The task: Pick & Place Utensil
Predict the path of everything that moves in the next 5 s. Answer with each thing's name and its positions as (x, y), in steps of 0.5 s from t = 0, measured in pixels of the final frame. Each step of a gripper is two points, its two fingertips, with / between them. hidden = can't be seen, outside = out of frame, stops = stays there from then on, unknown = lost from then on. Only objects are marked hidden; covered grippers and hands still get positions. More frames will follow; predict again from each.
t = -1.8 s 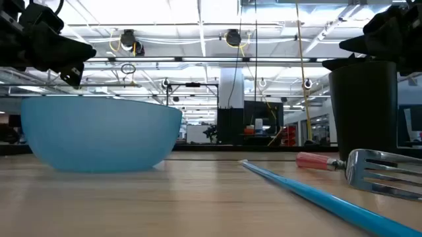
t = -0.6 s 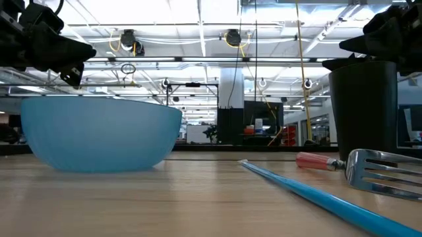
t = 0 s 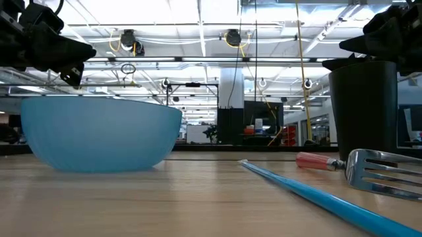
robot's left gripper: (94, 53)/(91, 50) (94, 53)/(91, 50) (94, 53)/(91, 50) (93, 17)/(90, 13) outside outside (98, 11)/(96, 7) (104, 33)/(104, 29) (97, 7)/(94, 2) outside outside
robot's right gripper: (337, 51)/(322, 68) (337, 32)/(322, 57) (328, 36)/(319, 63) (322, 37)/(318, 63) (323, 36)/(318, 62) (323, 36)/(318, 62) (323, 36)/(318, 62) (320, 41)/(317, 66) outside/(322, 11) outside/(297, 1) outside

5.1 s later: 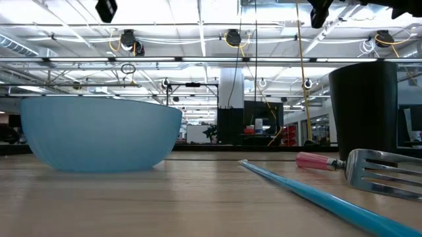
robot's left gripper: outside outside outside outside outside (120, 5)/outside (111, 32)/(109, 26) (92, 80)/(94, 70) (93, 110)/(101, 95) (88, 119)/(94, 109) (82, 121)/(86, 112)
robot's right gripper: outside outside outside outside/(284, 16) outside/(279, 2) outside stops

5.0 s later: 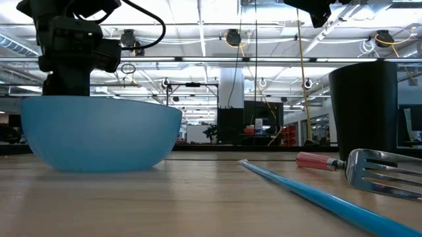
translucent blue bowl: (101, 134) (101, 134) (101, 134) (101, 134) (97, 133) (87, 133) (80, 132) (80, 132) (82, 128) (89, 107) (133, 61)
robot's left gripper: (82, 121)/(86, 112) (81, 122)/(87, 113) (79, 150)/(86, 143) (80, 149)/(87, 143) (82, 148)/(84, 145) (84, 146)/(84, 146) (84, 146)/(84, 146) (84, 146)/(84, 146) (84, 147)/(85, 146) (94, 140)/(94, 140) (135, 110)/(135, 109)

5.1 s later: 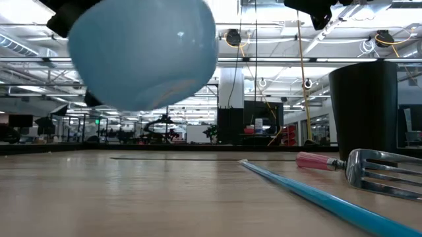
translucent blue bowl: (143, 51) (169, 40) (188, 56) (192, 72) (193, 79) (194, 89) (195, 100) (196, 110) (196, 129) (195, 133) (195, 133)
robot's left gripper: (142, 103)/(142, 102) (164, 87)/(164, 87) (178, 89)/(179, 88) (176, 94)/(176, 93) (176, 96)/(177, 95) (182, 106)/(182, 106) (180, 124)/(180, 123) (176, 114)/(176, 114) (175, 130)/(175, 130) stops
robot's right gripper: outside/(284, 2) outside/(284, 5) outside/(284, 5) outside/(284, 6) outside/(284, 6) outside/(283, 8) outside/(283, 8) outside/(283, 9) outside/(283, 10) stops

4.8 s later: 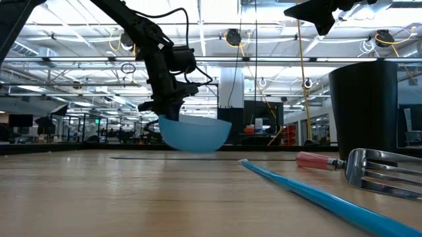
robot's left gripper: (174, 131)/(176, 130) (175, 130)/(176, 130) (174, 131)/(179, 129) (173, 131)/(178, 130) (173, 131)/(178, 130) (170, 132)/(180, 130) (167, 132)/(181, 129) (167, 132)/(181, 129) (177, 99)/(190, 94) (177, 45)/(187, 34) outside

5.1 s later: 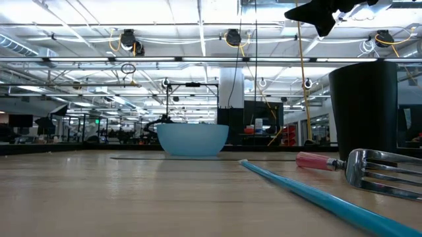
robot's left gripper: outside (166, 3)/outside (163, 13)/outside (164, 15)/outside (164, 18)/outside (164, 19)/outside (155, 27)/(156, 7) (150, 33)/(149, 15) (151, 37)/(151, 21) stops
robot's right gripper: outside/(285, 15) outside/(285, 10) outside outside outside outside outside outside outside outside outside

